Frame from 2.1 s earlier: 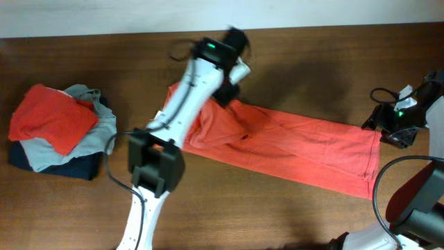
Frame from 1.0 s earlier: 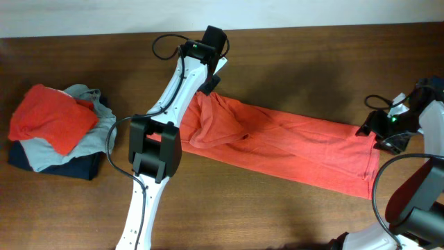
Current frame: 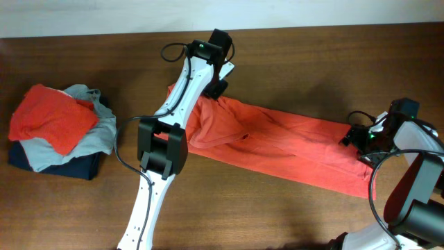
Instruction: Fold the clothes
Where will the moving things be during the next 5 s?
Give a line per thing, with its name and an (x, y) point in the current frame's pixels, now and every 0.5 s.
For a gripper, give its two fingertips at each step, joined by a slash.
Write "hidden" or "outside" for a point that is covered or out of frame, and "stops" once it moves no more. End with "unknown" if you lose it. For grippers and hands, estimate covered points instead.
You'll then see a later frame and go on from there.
robot's left gripper: (207, 92)/(209, 93) (187, 80)/(187, 80) (185, 80)/(185, 80) (185, 80)/(185, 80) (185, 80)/(185, 80) (162, 76)/(162, 76) (142, 78)/(157, 83) (149, 77)/(169, 81) (175, 112)/(192, 116) (181, 113)/(181, 113) (173, 99)/(173, 99)
robot's right gripper: (340, 143)/(358, 158) (340, 138)/(357, 153) (356, 133)/(372, 149) (372, 140)/(381, 151) (373, 147)/(374, 147) (378, 149)/(378, 150) (378, 146)/(383, 153) (394, 128)/(402, 144) stops

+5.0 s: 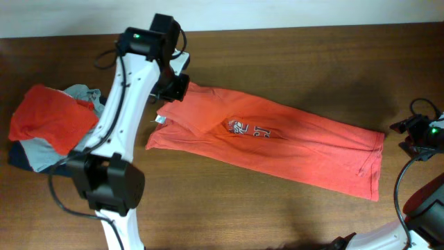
robot's left gripper: (173, 99)/(173, 99) (170, 107)/(170, 107) (160, 101)/(177, 105) (205, 134)/(213, 143) (210, 125)/(217, 132) (216, 130)/(222, 139) (216, 126)/(223, 134) (215, 125)/(222, 132) (213, 127)/(213, 127) (223, 122)/(224, 123) (220, 136)/(225, 142)

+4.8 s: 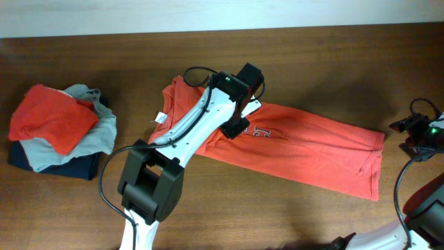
robot's left gripper: (222, 123)/(230, 131) (216, 137)/(221, 143) (217, 137)/(217, 137) (228, 136)/(228, 136) (191, 101)/(208, 112) (165, 92)/(182, 94) (182, 93)/(182, 93) (176, 95)/(176, 95) stops
robot's right gripper: (391, 126)/(400, 145) (391, 126)/(400, 145) (391, 125)/(401, 145) (390, 125)/(400, 144) (390, 125)/(400, 144) (389, 125)/(400, 144) (386, 130)/(397, 145) (384, 138)/(399, 153) (367, 138)/(375, 146) (374, 144)/(385, 156) (361, 159)/(372, 171)

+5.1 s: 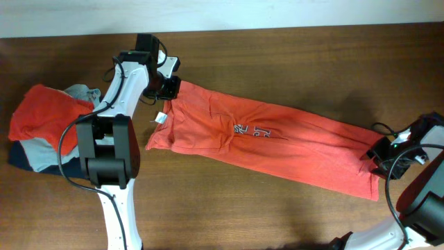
orange-red t-shirt: (263, 138) (263, 138) (268, 136) (270, 134) (270, 133) (270, 132) (269, 132) (271, 131) (274, 129) (263, 128) (259, 128)
robot's left gripper: (176, 96)/(176, 96) (176, 96)/(176, 96) (176, 96)/(176, 96) (172, 97)/(172, 97) (154, 93)/(173, 93) (143, 61)/(165, 62) stops
robot's right gripper: (361, 159)/(371, 171) (362, 160)/(363, 161) (380, 155)/(380, 156) (388, 150)/(388, 150) (388, 141)/(398, 157) (390, 140)/(403, 156) (371, 143)/(379, 150) (388, 136)/(389, 137) (361, 110)/(361, 110) (290, 104)/(290, 104) (253, 116)/(269, 115)

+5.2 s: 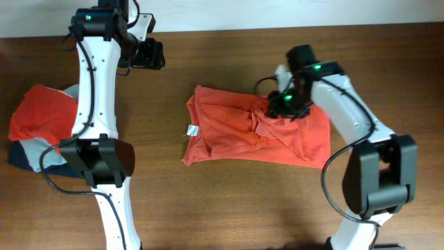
robot's left gripper: (142, 63)/(164, 64) (141, 62)/(164, 63) (141, 63)/(164, 64) (142, 67)/(165, 68) (157, 83)/(178, 84) (205, 93)/(224, 101) (244, 127)/(259, 140) (253, 140)/(253, 140) (241, 152)/(243, 155) (248, 108)/(262, 122) (245, 109)/(256, 119)
robot's right gripper: (271, 114)/(284, 114) (296, 117)/(296, 117) (256, 138)/(256, 138) (294, 117)/(294, 117) (261, 86)/(261, 86) (310, 92)/(311, 93) (347, 105)/(351, 109) (346, 108)/(350, 111) (326, 111)/(333, 115) (311, 132)/(325, 138) (312, 141)/(323, 147)

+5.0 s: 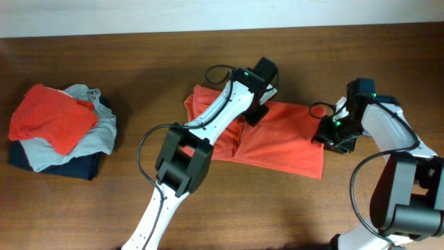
orange-red t-shirt: (252, 133) (247, 131) (246, 131) (246, 131) (246, 131) (246, 131) (233, 128) (221, 125) (246, 132) stops
robot's left gripper: (245, 109)/(256, 119) (244, 113)/(245, 114) (205, 83)/(228, 95) (138, 104)/(161, 104) (162, 125)/(183, 124) (188, 130)/(206, 129) (185, 137)/(185, 137) (188, 103)/(188, 103) (253, 123)/(253, 123) (250, 125)/(266, 139) (200, 88)/(222, 97)
robot's right gripper: (312, 141)/(323, 147) (318, 152)/(319, 152) (311, 148)/(324, 156) (319, 142)/(333, 152) (318, 142)/(333, 152) (318, 142)/(333, 153) (318, 142)/(333, 153) (318, 142)/(333, 153) (318, 142)/(333, 153) (317, 141)/(332, 152) (293, 132)/(305, 138)

